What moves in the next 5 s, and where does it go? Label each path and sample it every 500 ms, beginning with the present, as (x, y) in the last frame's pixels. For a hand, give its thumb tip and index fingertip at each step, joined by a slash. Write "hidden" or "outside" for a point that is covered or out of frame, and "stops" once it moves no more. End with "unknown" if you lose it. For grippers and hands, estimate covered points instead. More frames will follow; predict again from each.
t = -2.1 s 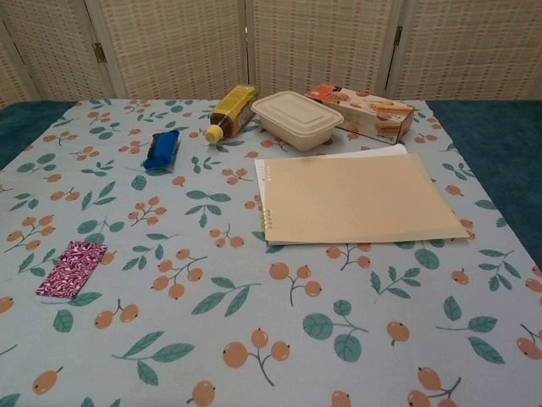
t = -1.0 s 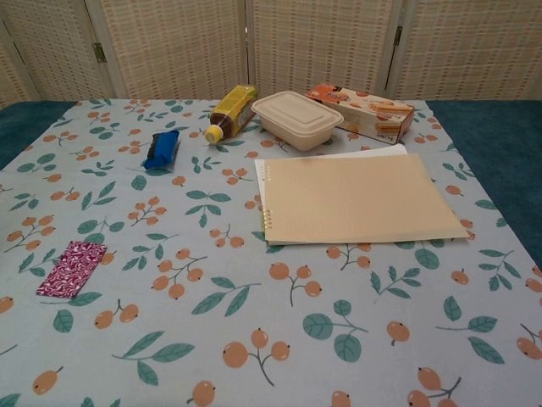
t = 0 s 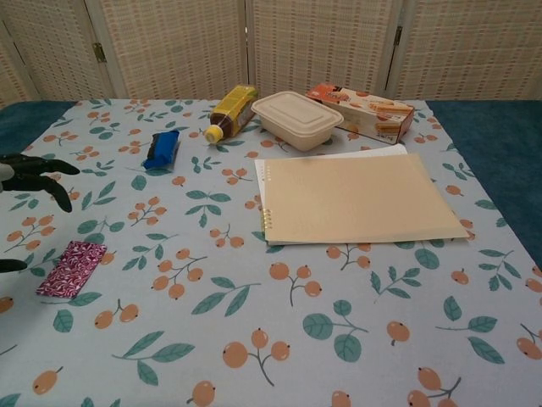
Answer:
magenta patterned playing card: (72, 269) (72, 269) (72, 269) (74, 267) (79, 261) (79, 261) (79, 261) (86, 255) (101, 243) (113, 233) (121, 225)
magenta patterned playing card: (72, 269) (72, 269) (72, 269) (74, 267) (79, 261) (79, 261) (79, 261) (86, 255) (101, 243) (113, 233) (121, 225)
five-fingered robot hand: (25, 265)/(69, 210) (36, 285)/(86, 224) (54, 279)/(103, 212) (68, 277)/(116, 208) (83, 265)/(124, 202) (80, 254)/(124, 185) (54, 292)/(108, 216) (67, 284)/(113, 215) (82, 267)/(120, 204) (91, 254)/(126, 193) (106, 247)/(139, 188)

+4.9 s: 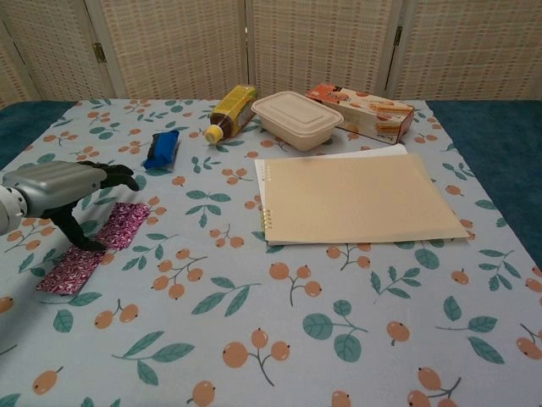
magenta patterned playing card: (121, 226) (122, 223) (122, 223) (122, 223) (120, 223) (109, 223) (104, 223) (96, 223) (88, 223) stops
five-fingered robot hand: (104, 248)/(137, 190) (113, 244)/(145, 185) (127, 235)/(144, 192) (141, 236)/(141, 209) (134, 241)/(132, 216) (106, 235)/(103, 211) (117, 243)/(115, 216) (118, 248)/(116, 221) (103, 249)/(100, 220) (107, 257)/(107, 228) (106, 260)/(106, 231)

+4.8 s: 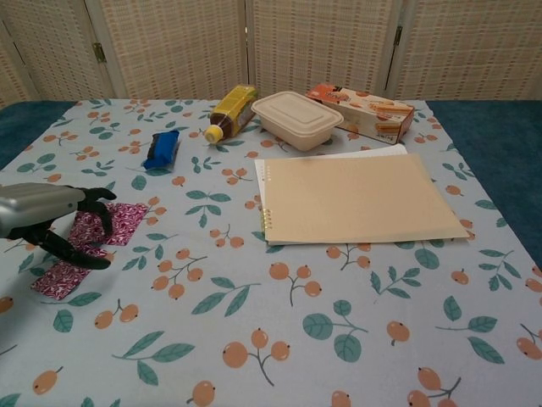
magenta patterned playing card: (69, 270) (69, 270) (69, 270) (69, 270) (69, 270) (69, 270) (69, 270) (69, 271) (67, 273) (60, 263) (69, 227)
five-fingered robot hand: (109, 264)/(109, 235) (101, 255)/(100, 225) (83, 250)/(94, 210) (47, 275)/(90, 219) (38, 292)/(88, 237) (41, 296)/(89, 242) (44, 297)/(92, 244) (45, 297)/(92, 244) (40, 298)/(87, 244) (32, 287)/(76, 234) (43, 249)/(77, 202)

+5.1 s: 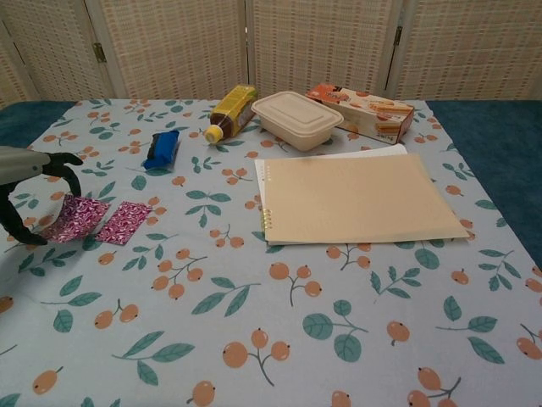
magenta patterned playing card: (72, 220) (80, 215) (91, 213) (80, 216) (76, 218) stops
magenta patterned playing card: (124, 223) (124, 223) (124, 223) (124, 223) (124, 223) (124, 223) (124, 223) (124, 224) (117, 220) (89, 215) (81, 217)
five-fingered robot hand: (46, 242)/(78, 196) (60, 234)/(88, 192) (74, 234)/(101, 191) (62, 236)/(88, 194) (63, 237)/(96, 185) (97, 246)/(130, 193) (102, 244)/(131, 199) (107, 246)/(136, 204) (99, 241)/(128, 200) (69, 234)/(99, 192) (60, 236)/(91, 192)

